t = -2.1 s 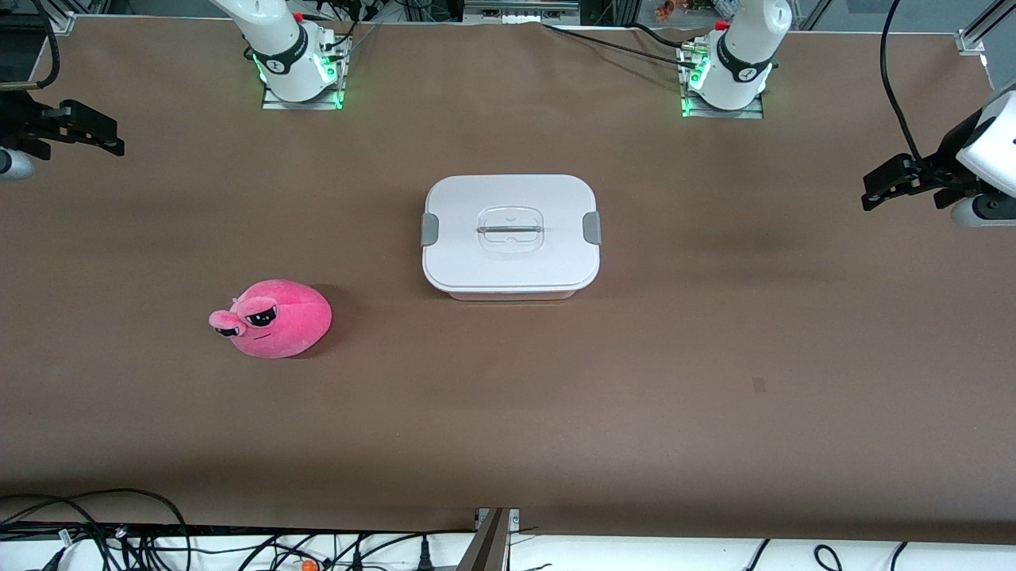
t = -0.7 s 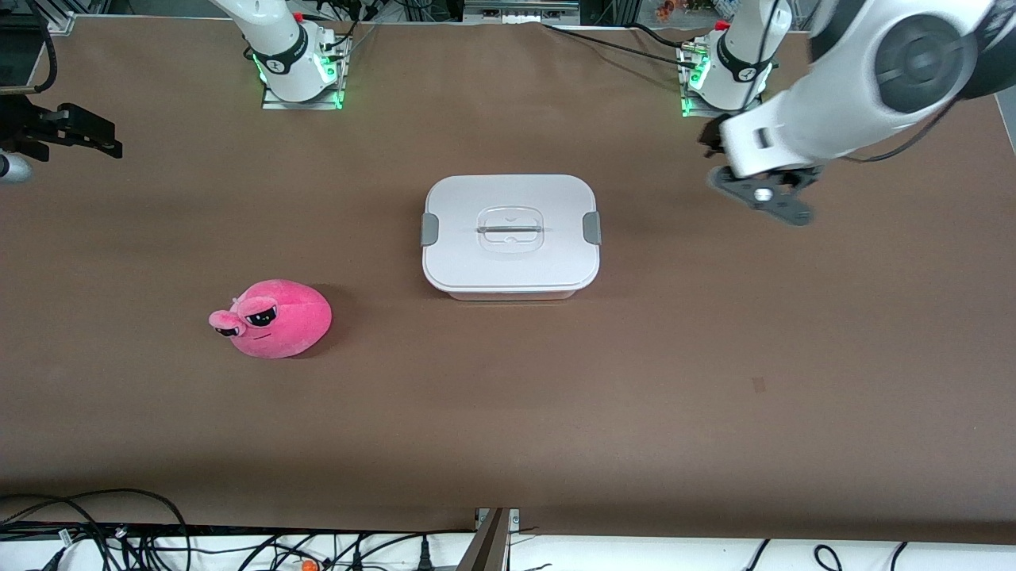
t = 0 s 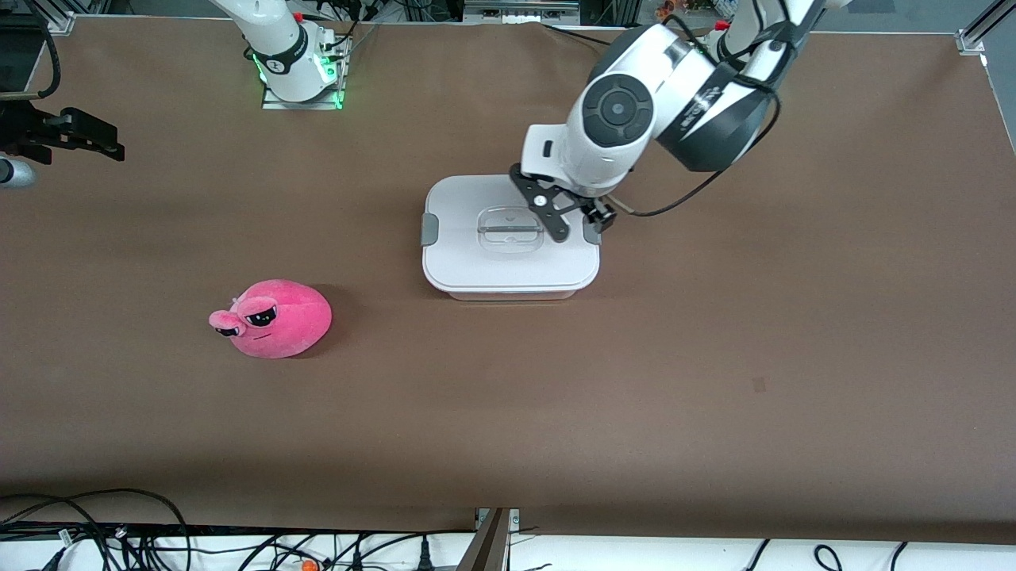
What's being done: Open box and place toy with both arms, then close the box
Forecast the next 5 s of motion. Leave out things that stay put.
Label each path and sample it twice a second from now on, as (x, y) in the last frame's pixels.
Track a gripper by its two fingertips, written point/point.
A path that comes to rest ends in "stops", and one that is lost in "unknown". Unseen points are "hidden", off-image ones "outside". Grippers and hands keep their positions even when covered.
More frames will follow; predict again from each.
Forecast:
white box lid with grey clips: (510, 233) (510, 233) (510, 233) (510, 233) (510, 229) (514, 221) (550, 232) (668, 243) (771, 249) (813, 254) (799, 255)
robot's left gripper: (557, 177)/(587, 219) (519, 194)/(534, 239) (514, 208)/(522, 250) (513, 223)/(515, 233) (514, 222)/(515, 225) (516, 210)/(516, 213) (551, 216)/(551, 220) (674, 231)/(675, 235) (797, 245)/(797, 249) (821, 251)/(821, 255) (809, 252)/(809, 256)
robot's right gripper: (52, 157)/(120, 155) (61, 164)/(128, 160) (74, 175)/(138, 171) (76, 176)/(140, 172) (76, 176)/(140, 172) (76, 176)/(140, 172) (102, 214)/(164, 209) (153, 263)/(209, 252) (191, 285)/(240, 273) (220, 299)/(266, 286) (234, 320)/(280, 306)

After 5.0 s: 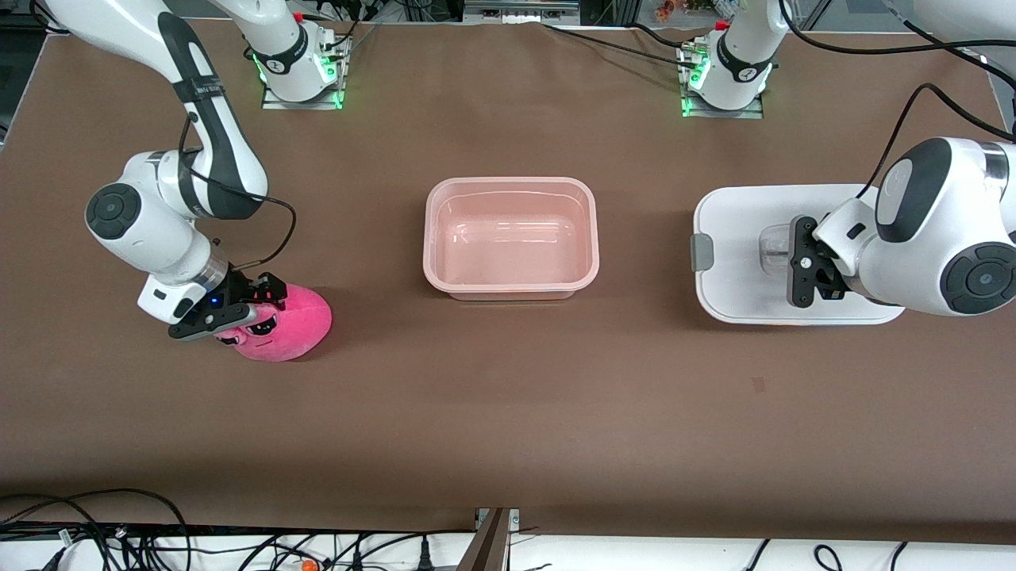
white box lid with grey clips: (798, 255) (798, 255) (798, 255) (798, 255) (798, 255) (798, 255) (798, 255) (798, 255) (796, 255) (697, 235) (561, 213)
pink plush toy: (278, 322) (279, 325) (281, 323) (320, 265) (382, 234) (421, 201) (444, 212) (486, 240) (503, 246) stops
robot's left gripper: (809, 252)/(809, 256) (809, 252)/(808, 256) (808, 252)/(808, 256) (808, 252)/(808, 256) (808, 252)/(808, 256) (808, 251)/(808, 255) (808, 251)/(808, 255) (808, 251)/(808, 255) (806, 251)/(806, 255) (712, 235)/(711, 239) (566, 203)/(566, 207)
robot's right gripper: (235, 321)/(280, 307) (251, 326)/(270, 320) (259, 322)/(265, 319) (300, 267)/(304, 264) (388, 221)/(392, 217) (439, 186)/(441, 182) (450, 201)/(452, 198) (488, 192)/(508, 170) (460, 173)/(497, 146) (301, 243)/(361, 226) (171, 245)/(232, 243)

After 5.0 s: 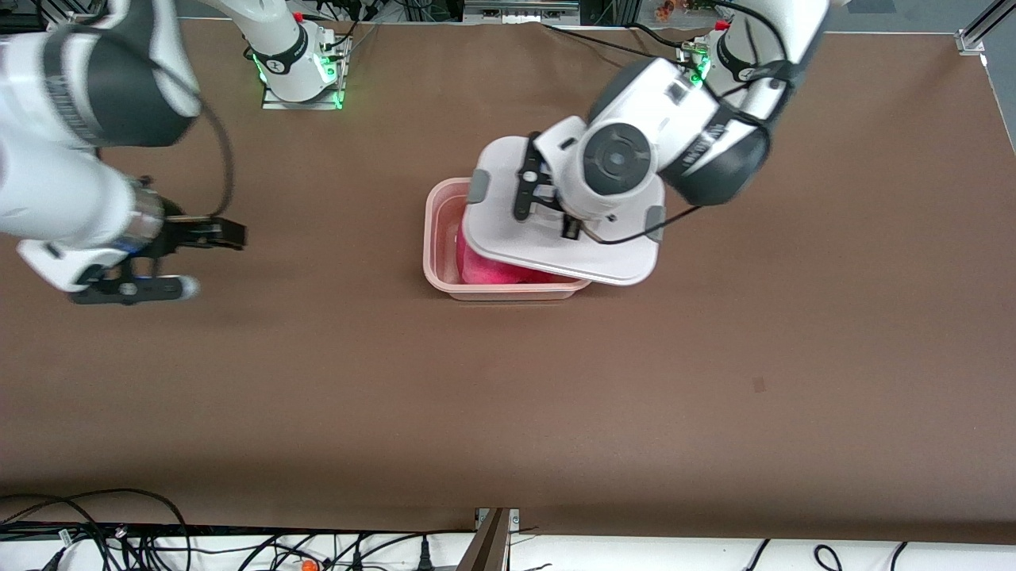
white box lid with grey clips: (564, 211) (522, 236) (517, 236) stops
robot's left gripper: (572, 204)/(571, 207) (527, 227)/(527, 231) (514, 222)/(514, 225) (517, 226)/(517, 229) (514, 228)/(514, 231) (514, 225)/(514, 229) (520, 213)/(521, 240) (607, 182)/(629, 235) (752, 219)/(800, 264) (835, 212)/(910, 222) (879, 188)/(947, 188)
robot's right gripper: (178, 247)/(239, 244) (108, 197)/(169, 197) (59, 142)/(125, 144) (79, 152)/(144, 153) (76, 155)/(141, 156) stops

